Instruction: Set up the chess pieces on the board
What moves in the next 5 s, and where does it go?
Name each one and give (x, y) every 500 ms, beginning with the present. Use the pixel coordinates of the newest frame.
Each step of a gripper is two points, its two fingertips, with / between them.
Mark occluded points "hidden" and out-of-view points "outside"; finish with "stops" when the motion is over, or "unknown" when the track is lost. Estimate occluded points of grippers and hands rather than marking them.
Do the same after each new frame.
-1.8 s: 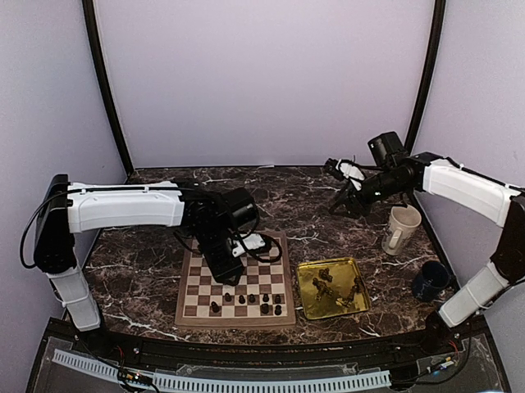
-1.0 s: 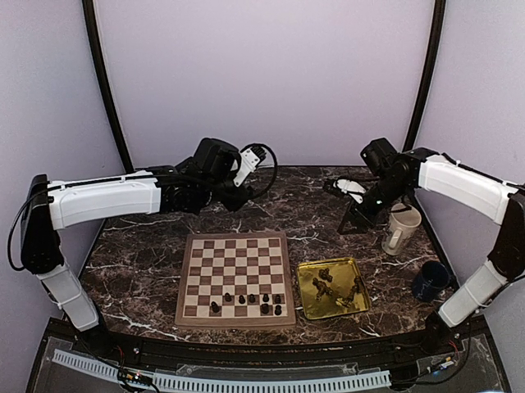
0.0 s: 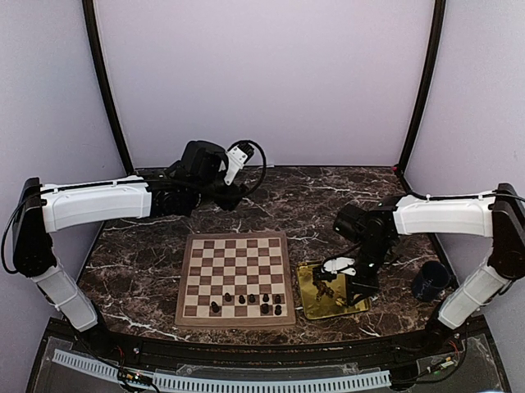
robot's left gripper: (226, 172)/(245, 188) (228, 173)/(248, 190) (228, 173)/(248, 190) (229, 173)/(248, 190) (231, 176)/(250, 194) (232, 178)/(251, 196) (232, 178)/(251, 196) (232, 178)/(251, 196) (234, 181)/(252, 199) stops
robot's right gripper: (349, 304)/(349, 296) (349, 305)/(350, 297) (349, 304)/(350, 297) (331, 291)/(330, 287) (347, 298)/(347, 290) (351, 303)/(351, 294) (351, 303)/(350, 298) (334, 271)/(334, 267) (346, 301)/(345, 293) (348, 305)/(348, 297) (342, 303)/(342, 300)

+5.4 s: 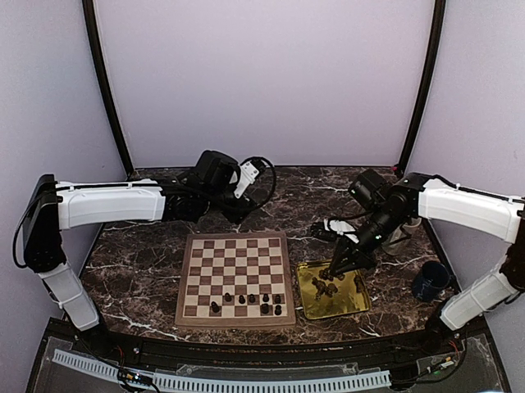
dark chess knight: (336, 275) (328, 266) (286, 235) (262, 257) (262, 262) (262, 264) (262, 264) (262, 264) (261, 266) (256, 267) (235, 271)
robot's left gripper: (236, 187)/(254, 205) (238, 189)/(256, 207) (226, 185)/(247, 198) (220, 179)/(242, 191) (219, 192)/(240, 205) (243, 226)/(254, 237) (260, 255)/(268, 267) (262, 258)/(264, 261) (259, 261)/(262, 265) (259, 263)/(260, 265) (234, 263)/(236, 266)
robot's right gripper: (331, 273)/(331, 271) (325, 263)/(325, 261) (284, 231)/(284, 229) (256, 254)/(256, 252) (256, 257)/(259, 250) (306, 205)/(310, 197) (327, 209)/(333, 197) (327, 212)/(333, 199) stops

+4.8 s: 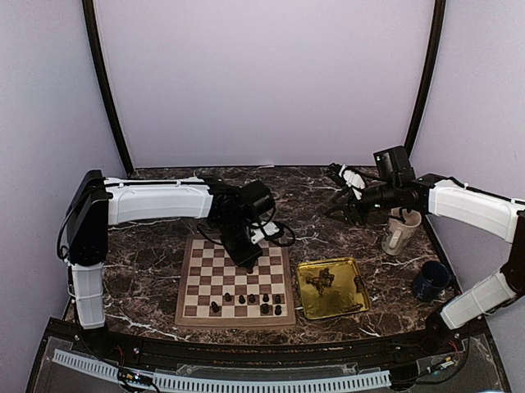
dark chess knight: (249, 269) (213, 275) (197, 298) (202, 305) stops
robot's left gripper: (249, 264)/(251, 267) (212, 270)/(214, 272) (196, 293)/(198, 295) (201, 301)/(203, 303) (200, 303)/(202, 306) (199, 303)/(203, 308) (200, 273)/(212, 289) (228, 198)/(244, 210) (252, 195)/(267, 203) (254, 198)/(269, 206) (255, 200)/(270, 207)
robot's right gripper: (326, 214)/(332, 202) (326, 216)/(332, 204) (326, 219)/(332, 207) (326, 219)/(332, 207) (326, 220)/(331, 208) (326, 220)/(331, 208) (326, 220)/(333, 205) (334, 236)/(337, 227) (333, 276)/(334, 267) (329, 285)/(330, 277) (324, 283)/(324, 278)

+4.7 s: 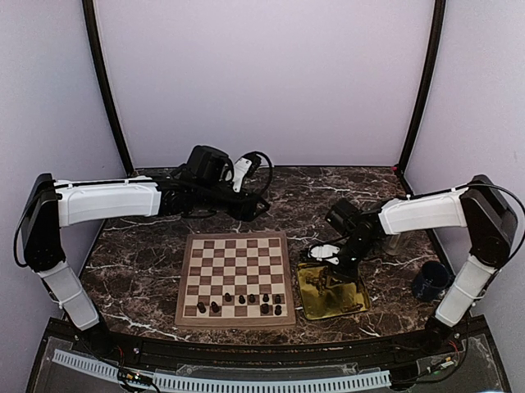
dark chess pawn: (320, 290) (321, 287) (321, 269) (321, 261) (321, 255) (320, 253) (318, 248) hidden hidden hidden (216, 299)
tall dark chess piece: (313, 281) (313, 282) (311, 265) (313, 264) (315, 264) (315, 264) (316, 264) (320, 264) stops
robot's left gripper: (253, 200)/(269, 208) (259, 204)/(274, 209) (286, 225)/(297, 224) (309, 242)/(316, 241) (313, 247)/(315, 247) (314, 250)/(317, 249) (310, 247)/(312, 248) (260, 248)/(262, 250) (204, 277)/(207, 280) (211, 293)/(214, 296) (214, 296)/(217, 299)
robot's right gripper: (328, 286)/(329, 278) (326, 282)/(326, 278) (328, 266)/(329, 263) (330, 257)/(330, 254) (329, 256)/(330, 253) (329, 255)/(330, 252) (332, 264)/(332, 261) (335, 273)/(336, 270) stops

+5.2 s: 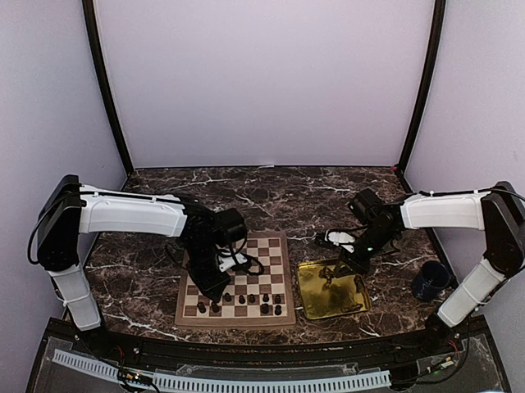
tall dark chess piece: (322, 264) (322, 264) (324, 263) (328, 239) (331, 223) (332, 223) (336, 225) (342, 226) hidden hidden hidden
robot's left gripper: (214, 297)/(217, 300) (211, 293)/(219, 301) (249, 241)/(260, 251) (292, 226)/(300, 233) (324, 233)/(329, 241) (333, 232)/(334, 235) (330, 244)/(332, 247) (280, 216)/(283, 218) (239, 206)/(243, 207) (230, 203)/(234, 204) (229, 202)/(233, 203)
robot's right gripper: (336, 275)/(336, 272) (336, 275)/(336, 272) (335, 264)/(335, 261) (337, 229)/(337, 227) (337, 229)/(336, 227) (337, 229)/(337, 227) (340, 229)/(340, 227) (338, 231)/(338, 226) (311, 249)/(308, 245) (293, 252)/(290, 247) (288, 254)/(282, 246)

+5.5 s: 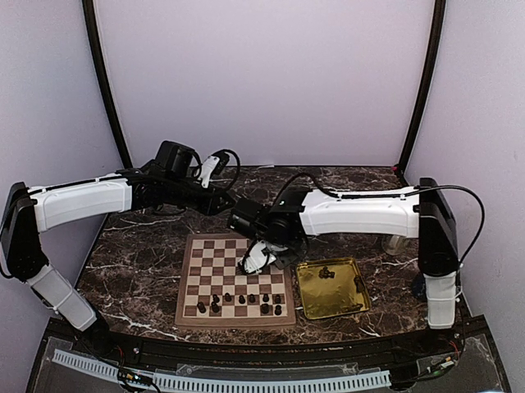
tall dark chess piece: hidden hidden (277, 259) (277, 259) (275, 260) (252, 270) (235, 297) (230, 309) (232, 310) (241, 310) (248, 310)
robot's left gripper: (230, 202)/(233, 203) (234, 216)/(238, 218) (236, 221)/(240, 222) (237, 222)/(240, 223) stops
robot's right gripper: (284, 254)/(276, 241) (290, 232)/(289, 220) (278, 251)/(279, 240) (275, 260)/(276, 252) (274, 260)/(275, 256) (250, 267)/(249, 263) (232, 305)/(231, 300) (229, 312)/(228, 307) (228, 311)/(227, 306) (240, 312)/(238, 307) (246, 313)/(245, 308)

